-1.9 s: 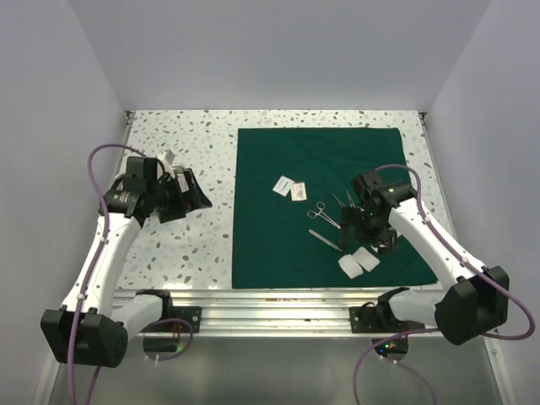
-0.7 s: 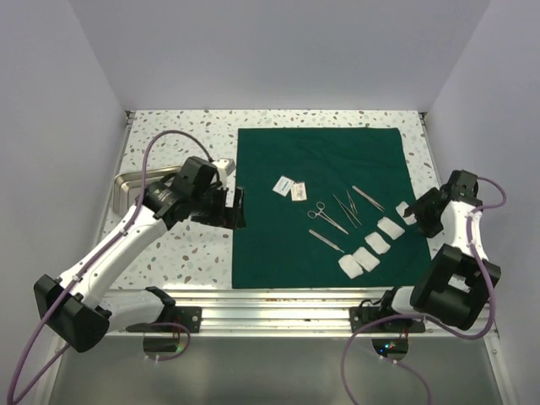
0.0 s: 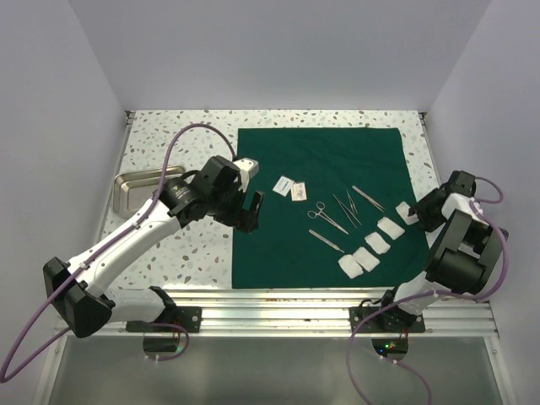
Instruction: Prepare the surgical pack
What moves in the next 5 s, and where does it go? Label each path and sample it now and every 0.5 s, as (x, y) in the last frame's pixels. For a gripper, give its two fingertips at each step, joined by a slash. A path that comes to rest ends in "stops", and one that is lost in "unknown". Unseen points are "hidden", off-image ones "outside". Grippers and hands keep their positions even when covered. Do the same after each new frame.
white gauze pad: (407, 213) (407, 213) (407, 211) (409, 211) (406, 218) (405, 221) (405, 221) (404, 219) (397, 214) (386, 220) (385, 223)
robot's left gripper: (230, 215)/(257, 226) (227, 214)/(253, 224) (224, 214)/(251, 223) (221, 217)/(248, 226) (220, 220)/(247, 230) (222, 221)/(248, 231) (222, 221)/(249, 231) (222, 221)/(248, 231) stops
robot's right gripper: (410, 216)/(418, 225) (410, 215)/(416, 222) (414, 216)/(415, 218) (417, 210)/(417, 210) (408, 225)/(408, 225) (405, 222)/(413, 231) (404, 223)/(410, 230) (408, 223)/(408, 223) (404, 207)/(404, 207) (391, 217)/(391, 217) (392, 222)/(392, 222)

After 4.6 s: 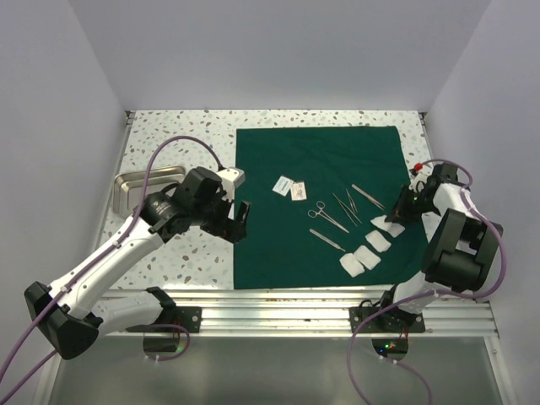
robot's right gripper: (387, 220)/(387, 220) (393, 222)/(393, 222) (396, 222)/(396, 222) (393, 224)/(396, 225) (395, 220)/(408, 227) (390, 227)/(403, 235) (393, 224)/(402, 230) (394, 224)/(402, 229) (394, 222)/(404, 227) (394, 220)/(402, 225) (396, 221)/(396, 221)

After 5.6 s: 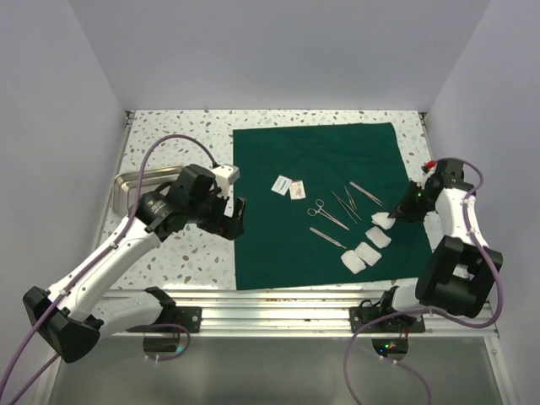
white gauze pad: (383, 220) (373, 233) (373, 232) (375, 234) (375, 235) (375, 235) (375, 235) (376, 235) (376, 235) (376, 234) (366, 221)
white gauze pad: (384, 221) (373, 233) (374, 233) (376, 235) (376, 235) (376, 235) (376, 235) (376, 235) (376, 235) (377, 234) (367, 221)
white gauze pad: (378, 237) (378, 237) (378, 237) (378, 237) (378, 237) (378, 237) (378, 237) (377, 237) (377, 237) (377, 235) (367, 221)
robot's right gripper: (390, 217)/(390, 217) (379, 228)/(379, 228) (380, 229)/(380, 229) (382, 234)/(382, 234) (382, 229)/(394, 237) (381, 230)/(394, 239) (378, 233)/(391, 242) (379, 235)/(388, 241) (380, 236)/(387, 241) (382, 239)/(385, 240) (386, 223)/(386, 223)

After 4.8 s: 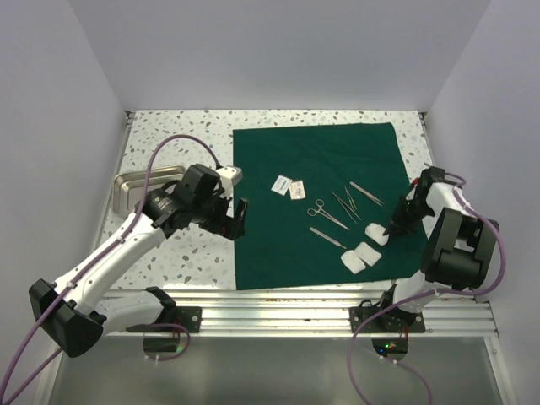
white gauze pad: (376, 234) (350, 198) (323, 174) (301, 163) (297, 166) (293, 169) (276, 172) (233, 176) (190, 179) (172, 187) (175, 195)
white gauze pad: (377, 234) (350, 199) (323, 174) (301, 164) (297, 167) (293, 170) (276, 173) (233, 176) (190, 179) (172, 187) (175, 195)
white gauze pad: (377, 235) (350, 199) (323, 174) (301, 164) (297, 167) (293, 170) (276, 173) (233, 176) (190, 179) (172, 187) (175, 195)
robot's left gripper: (217, 221)/(243, 232) (214, 202)/(242, 207) (255, 181)/(274, 168) (277, 175)/(290, 154) (283, 175)/(293, 154) (289, 175)/(297, 158) (291, 173)/(293, 169) (265, 163)/(265, 163) (200, 182)/(200, 182) (173, 185)/(173, 185) (177, 193)/(180, 192)
robot's right gripper: (385, 234)/(385, 234) (362, 199)/(362, 199) (325, 171)/(325, 171) (305, 167)/(305, 167) (298, 170)/(298, 170) (297, 171)/(297, 171) (296, 173)/(296, 173) (294, 174)/(302, 185) (299, 202)/(311, 210) (297, 213)/(309, 219) (296, 214)/(308, 220)

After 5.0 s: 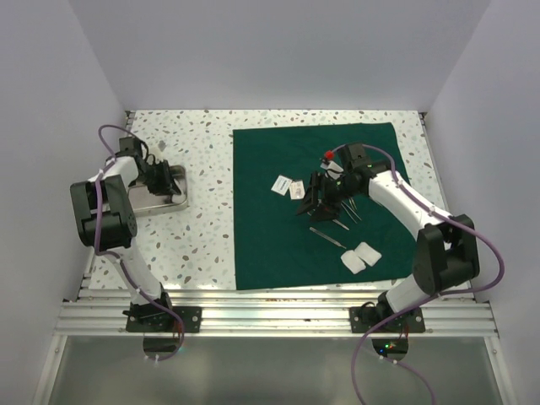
white gauze pad: (368, 254) (368, 254) (368, 254) (368, 254) (368, 254) (367, 254) (367, 251) (364, 250) (356, 254) (352, 258) (352, 259)
robot's left gripper: (177, 193)/(180, 192) (161, 194)/(176, 187) (183, 190)/(203, 184) (218, 205)/(236, 203) (221, 207)/(238, 204) (222, 207)/(239, 205) stops
robot's right gripper: (296, 214)/(308, 220) (297, 214)/(309, 221) (342, 228)/(353, 237) (365, 253)/(374, 262) (369, 254)/(377, 262) (370, 253)/(376, 260) (373, 257)/(374, 258) (375, 244)/(375, 244) (362, 260)/(362, 260) (359, 259)/(359, 259) (357, 264)/(359, 267)

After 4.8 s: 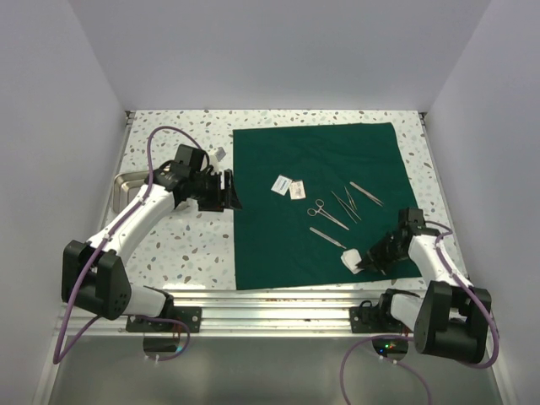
white gauze pad: (352, 259) (352, 260) (353, 260) (352, 260) (351, 258) (350, 255) (347, 244) (334, 223) (307, 193) (298, 187) (292, 187)
white gauze pad: (353, 262) (353, 262) (353, 262) (353, 262) (352, 260) (350, 256) (347, 245) (334, 224) (307, 194) (298, 188) (292, 188)
robot's left gripper: (225, 209)/(241, 208) (225, 210)/(241, 208) (225, 211)/(241, 209) (225, 211)/(242, 209) (227, 213)/(244, 211) (233, 211)/(249, 208) (235, 212)/(252, 208) (254, 201)/(269, 188) (287, 199)/(297, 177) (293, 204)/(301, 182) (295, 192)/(297, 184)
robot's right gripper: (358, 265)/(358, 265) (358, 262)/(365, 270) (357, 264)/(363, 271) (358, 265)/(362, 269) (360, 263)/(360, 263) (359, 252)/(359, 252) (360, 244)/(360, 244) (341, 215)/(341, 215) (315, 186)/(315, 186) (307, 182)/(307, 182) (302, 184)/(302, 184)

